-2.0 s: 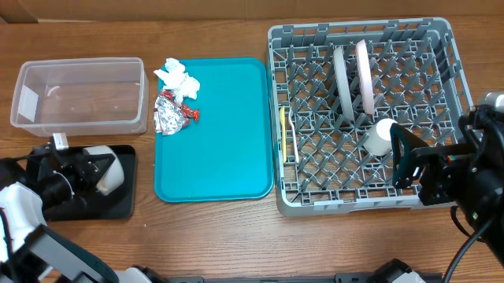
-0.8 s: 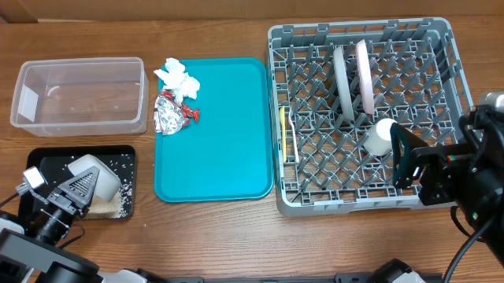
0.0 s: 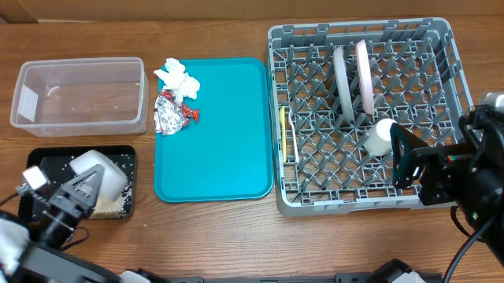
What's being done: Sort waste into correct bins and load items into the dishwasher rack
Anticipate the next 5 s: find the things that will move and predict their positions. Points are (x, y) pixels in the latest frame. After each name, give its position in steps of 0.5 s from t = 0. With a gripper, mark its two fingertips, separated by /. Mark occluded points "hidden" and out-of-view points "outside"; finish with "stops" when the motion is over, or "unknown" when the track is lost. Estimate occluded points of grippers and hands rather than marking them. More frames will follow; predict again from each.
white bowl: (100, 175) (91, 99) (194, 77) (298, 55) (305, 62) (304, 65) (298, 70) (293, 73) (292, 74) stops
robot's left gripper: (101, 166)/(101, 166) (113, 106)/(113, 106) (254, 11)/(254, 11) (298, 52)/(298, 52) (302, 54)/(302, 54) (306, 59)/(306, 59) (302, 65)/(302, 63) (289, 61)/(288, 58) (288, 67)/(288, 59) (280, 69)/(280, 60) (268, 70)/(269, 62)

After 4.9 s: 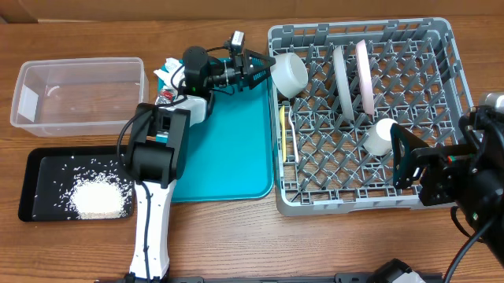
red and silver foil wrapper: (173, 114) (173, 114) (173, 114) hidden hidden hidden hidden hidden (111, 109) (94, 105) (94, 105)
robot's left gripper: (274, 70)/(274, 62) (264, 64)/(264, 56) (232, 25)/(250, 20) (166, 89)/(207, 88) (183, 118)/(204, 118) (190, 103)/(190, 103) (173, 98)/(173, 98) (121, 93)/(122, 93) (127, 91)/(149, 83) (173, 90)/(201, 88) (190, 100)/(190, 100)

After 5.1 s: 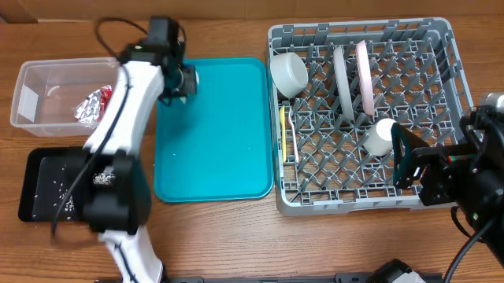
red and silver foil wrapper: (94, 105) (106, 108) (95, 107) (88, 106) stops
crumpled white napkin: (180, 83) (117, 107) (114, 107) stops
robot's left gripper: (185, 90)/(185, 90) (108, 104)/(132, 97) (54, 124)/(111, 107) (64, 136)/(120, 120) (68, 133)/(122, 116) (69, 133)/(123, 116) (69, 133)/(123, 116) (69, 133)/(123, 116) (65, 109)/(127, 106) (94, 164)/(151, 168) (127, 167)/(171, 167)
robot's right gripper: (394, 127)/(461, 120) (394, 127)/(461, 120) (394, 127)/(461, 120) (395, 128)/(462, 120) (459, 133)/outside (370, 156)/(415, 158) (353, 161)/(392, 158) stops

